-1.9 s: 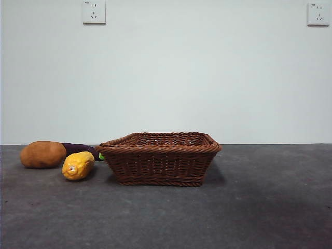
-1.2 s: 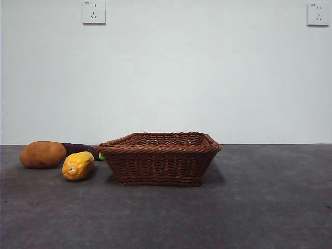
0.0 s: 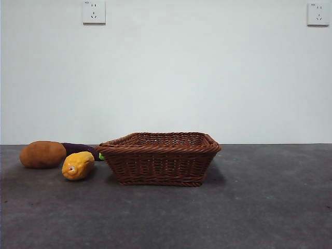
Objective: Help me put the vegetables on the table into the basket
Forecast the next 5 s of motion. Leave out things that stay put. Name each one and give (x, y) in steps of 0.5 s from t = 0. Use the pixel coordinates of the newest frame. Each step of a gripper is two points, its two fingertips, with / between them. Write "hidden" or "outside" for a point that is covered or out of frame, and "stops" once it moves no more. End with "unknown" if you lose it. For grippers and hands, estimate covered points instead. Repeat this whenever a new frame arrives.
brown wicker basket: (159, 158) (159, 158) (161, 158) (172, 159) (193, 83) (223, 13) (231, 6) (234, 10) (235, 21) (199, 61) (171, 73)
yellow corn cob: (78, 165) (78, 165) (78, 165) (78, 165) (78, 165) (78, 165) (78, 166) (79, 163) (87, 119) hidden (151, 62)
left gripper: outside outside outside outside (10, 55)/(52, 24) (47, 113)/(91, 98) (51, 164)/(97, 159) (64, 163)/(93, 164) (69, 116)/(96, 119) outside (131, 63)/(151, 68)
right gripper: outside (234, 25)/(275, 58) (190, 126)/(224, 140) (198, 142)/(208, 145) (215, 64)/(222, 65) outside outside outside outside (217, 34)/(224, 37) (190, 45)/(198, 47)

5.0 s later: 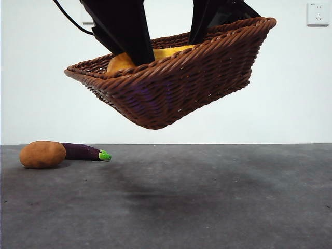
brown wicker basket: (171, 73) (170, 72) (178, 72) (200, 61) (204, 61) (201, 62) (200, 62) (199, 60) (189, 63) (183, 63) (185, 65)
yellow corn cob: (150, 61) (157, 73) (171, 74) (196, 63) (204, 61) (207, 59) (208, 59) (203, 58) hidden hidden hidden
brown potato: (43, 155) (43, 155) (43, 155) (43, 155) (43, 155) (43, 155) (43, 154) (43, 110) hidden hidden (149, 55)
left gripper: (131, 63)/(150, 68) (146, 59)/(169, 46) outside (15, 91)/(58, 88) (16, 118)/(61, 107) (17, 151)/(63, 137) (27, 164)/(62, 150) (29, 117)/(61, 113) outside outside (122, 39)/(145, 39)
right gripper: (190, 45)/(198, 47) (190, 44)/(198, 46) (196, 47)/(203, 48) (214, 40)/(220, 40) (216, 37)/(223, 37) (214, 36)/(221, 35) (213, 35)/(220, 35) (213, 35)/(219, 34) (206, 39)/(213, 40) (201, 39)/(208, 40) (202, 41)/(209, 42)

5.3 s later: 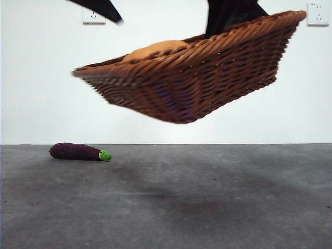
brown wicker basket: (189, 67) (227, 50) (242, 44) (246, 44) (243, 40) (238, 35) (235, 29) (229, 17) (222, 9) (227, 15) (230, 16)
yellow corn cob: hidden (252, 47) (261, 44) (267, 43) (267, 40) hidden hidden hidden hidden hidden hidden
brown potato: (157, 59) (202, 43) (222, 35) (228, 34) (228, 28) (223, 21) (219, 15) (215, 11) hidden hidden hidden
purple eggplant: (80, 152) (80, 152) (80, 152) (80, 152) (80, 152) (80, 152) (80, 152) (79, 152) (77, 152) (77, 107) (78, 27)
left gripper: (113, 19)/(122, 23) (65, 67)/(97, 54) (71, 104)/(99, 95) (62, 114)/(82, 115) (77, 128)/(78, 113) (75, 154)/(77, 142) (76, 157)/(78, 146) (77, 157)/(79, 149) (75, 155)/(77, 149) (72, 108)/(75, 103) (71, 27)/(74, 22)
right gripper: (206, 44)/(213, 44) (241, 31)/(248, 31) (256, 24)/(262, 24) (258, 22)/(265, 22) (258, 18)/(264, 18) (255, 15)/(262, 15) outside outside outside outside outside

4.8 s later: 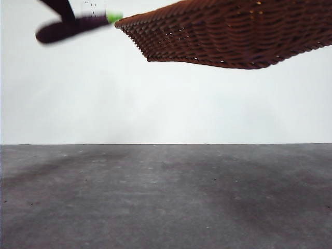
brown wicker basket: (238, 22) (217, 5) (198, 2) (196, 3) (215, 12) (275, 69) (284, 145) (286, 167) stops
brown potato: hidden hidden hidden hidden hidden (265, 58) (274, 131) (276, 151) stops
right gripper: outside outside outside outside outside (309, 51)/(315, 52) (322, 130)/(327, 131) (313, 148)/(331, 157) outside outside outside

